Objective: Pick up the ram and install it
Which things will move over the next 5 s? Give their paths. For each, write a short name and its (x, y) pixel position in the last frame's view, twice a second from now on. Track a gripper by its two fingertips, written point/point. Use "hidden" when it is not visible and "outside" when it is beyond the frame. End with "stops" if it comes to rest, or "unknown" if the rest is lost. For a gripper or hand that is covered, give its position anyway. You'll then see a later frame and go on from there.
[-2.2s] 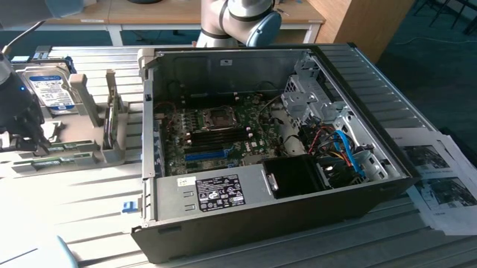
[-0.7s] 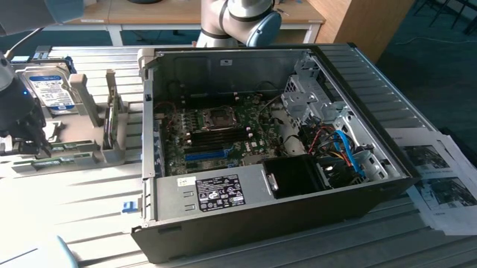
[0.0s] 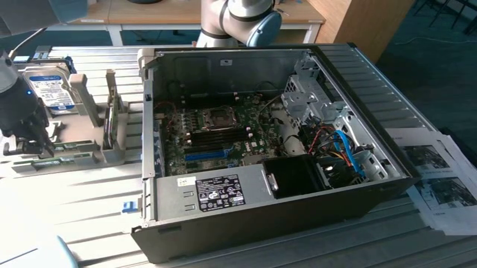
black robot gripper: (54, 156)/(55, 148) (57, 156)/(58, 148) (60, 156)/(60, 147) (61, 155)/(62, 147) (63, 155)/(64, 147) (63, 155)/(64, 147) stops

